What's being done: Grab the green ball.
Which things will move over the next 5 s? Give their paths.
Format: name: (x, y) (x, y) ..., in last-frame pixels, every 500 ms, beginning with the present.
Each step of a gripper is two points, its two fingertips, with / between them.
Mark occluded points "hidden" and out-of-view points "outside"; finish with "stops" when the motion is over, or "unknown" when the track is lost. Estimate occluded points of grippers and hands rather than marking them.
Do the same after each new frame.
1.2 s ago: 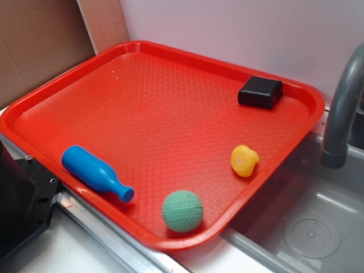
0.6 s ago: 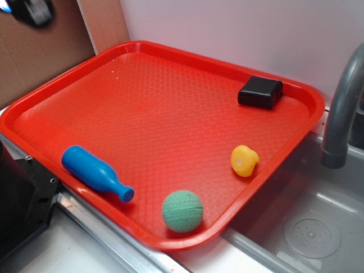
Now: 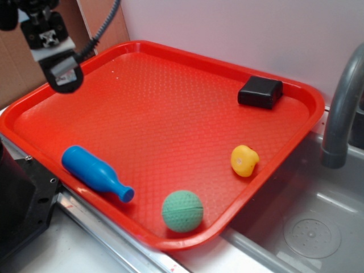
green ball: (183, 212) (183, 212) (183, 212) (184, 211) (185, 211) (190, 211) (191, 209) (169, 163) (129, 105) (87, 52) (63, 20)
black robot gripper: (67, 86)/(47, 37) (150, 137)/(143, 77) (186, 202)/(221, 143) (171, 219)/(214, 162) (155, 235)/(206, 180) (161, 237)/(204, 195) (172, 227)/(200, 197) (151, 179)/(175, 152) (117, 120)/(131, 94) (83, 63)/(87, 42) (63, 30)/(60, 10)

